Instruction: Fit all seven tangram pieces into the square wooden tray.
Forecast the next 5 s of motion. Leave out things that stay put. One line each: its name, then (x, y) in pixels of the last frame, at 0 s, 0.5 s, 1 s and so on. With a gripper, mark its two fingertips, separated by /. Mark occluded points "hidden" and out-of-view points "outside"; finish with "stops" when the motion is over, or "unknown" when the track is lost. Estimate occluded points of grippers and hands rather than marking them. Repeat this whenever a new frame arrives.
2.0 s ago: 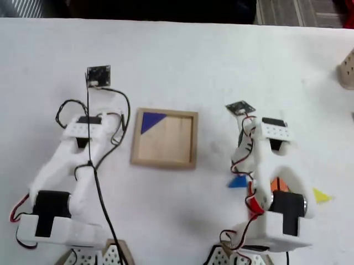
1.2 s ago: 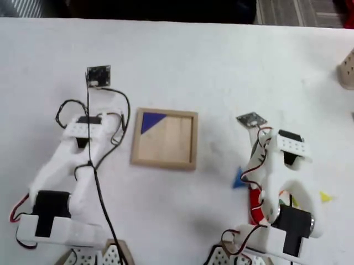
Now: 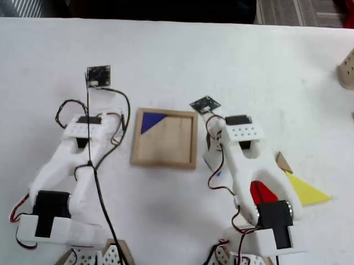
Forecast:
blue triangle: (219, 168) (219, 168) (219, 168) hidden (210, 157) (181, 143) (171, 144) (171, 144) (172, 144) (173, 144) hidden
left gripper: (103, 130)/(109, 130) (103, 130)/(109, 130) (103, 130)/(109, 130) (101, 130)/(107, 130) (93, 129)/(99, 129) (92, 129)/(98, 129) (103, 134)/(109, 134) (131, 143)/(137, 144) (152, 145)/(158, 146) (159, 144)/(166, 145) (163, 146)/(169, 148)
right gripper: (214, 173)/(227, 163) (213, 174)/(226, 163) (213, 174)/(226, 164) (213, 172)/(224, 164) (205, 160)/(217, 153) (175, 146)/(187, 139) (184, 146)/(198, 140) (233, 157)/(247, 154) (261, 173)/(274, 172) stops

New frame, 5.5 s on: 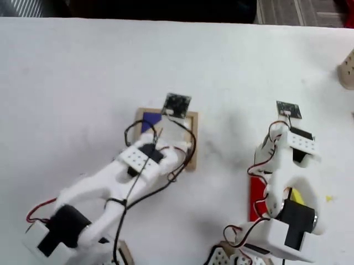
blue triangle: hidden hidden (176, 134) (179, 133) (183, 133) hidden hidden hidden hidden hidden (179, 117)
left gripper: (166, 149)/(172, 151) (165, 144)/(171, 145) (161, 137)/(167, 138) (162, 135)/(168, 136) (164, 132)/(170, 133) (171, 133)/(177, 134) (178, 136)/(184, 138) (179, 129)/(185, 130) (174, 129)/(181, 131) (175, 129)/(181, 131) (169, 128)/(175, 130)

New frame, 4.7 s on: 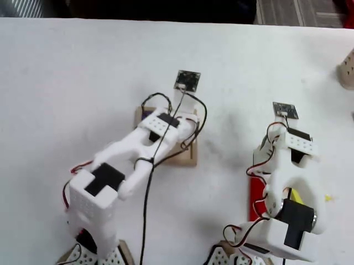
green square: hidden hidden hidden hidden hidden hidden (282, 213) hidden (283, 205) hidden hidden
left gripper: (177, 129)/(183, 131) (163, 128)/(169, 129) (163, 123)/(169, 124) (159, 125)/(165, 126) (142, 135)/(148, 136) (106, 144)/(115, 144) (106, 144)/(137, 137) stops
right gripper: (261, 174)/(274, 173) (261, 174)/(274, 173) (261, 174)/(274, 173) (261, 174)/(274, 173) (261, 175)/(275, 174) (262, 179)/(275, 177) (271, 195)/(287, 192) (273, 212)/(294, 202) (276, 212)/(292, 200) (270, 204)/(284, 192) (262, 194)/(276, 182)

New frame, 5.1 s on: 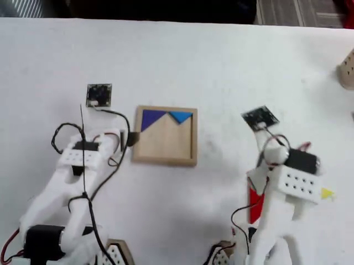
left gripper: (104, 145)/(139, 136) (94, 144)/(130, 132) (85, 144)/(122, 127) (82, 142)/(119, 125) (96, 141)/(127, 129) (133, 145)/(141, 146) (172, 153)/(181, 156) (171, 142)/(179, 144) (168, 134)/(176, 136) (165, 133)/(173, 135) (158, 131)/(165, 133)
right gripper: (260, 192)/(274, 181) (215, 168)/(230, 157) (169, 144)/(185, 133) (159, 137)/(179, 125) (216, 142)/(235, 135) (257, 178)/(275, 177) (268, 199)/(282, 198) stops

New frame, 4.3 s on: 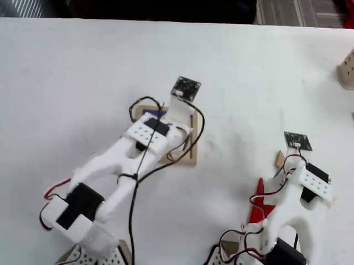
left gripper: (168, 134)/(176, 136) (161, 132)/(168, 134) (153, 130)/(160, 132) (151, 125)/(158, 127) (156, 122)/(163, 124) (167, 124)/(173, 126) (172, 125)/(179, 128) (172, 124)/(178, 126) (177, 123)/(183, 125) (176, 119)/(183, 122) (161, 118)/(168, 120)

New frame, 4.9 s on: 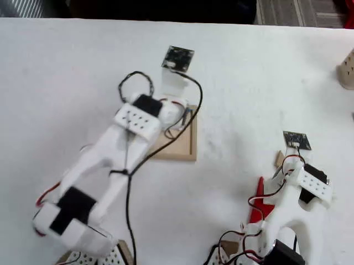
orange parallelogram: hidden hidden hidden (283, 182) (283, 182) (283, 182) (282, 185) (278, 180) (272, 170) (270, 167) (268, 165)
left gripper: (165, 116)/(172, 118) (145, 124)/(152, 126) (125, 133)/(132, 134) (105, 141)/(112, 142) stops
right gripper: (268, 198)/(282, 198) (272, 187)/(287, 187) (277, 176)/(292, 176) (281, 165)/(297, 166) (283, 168)/(298, 168) (285, 171)/(300, 171) (280, 180)/(295, 181) (272, 186)/(287, 186) (268, 186)/(283, 184) (269, 181)/(283, 180) (266, 172)/(281, 172)

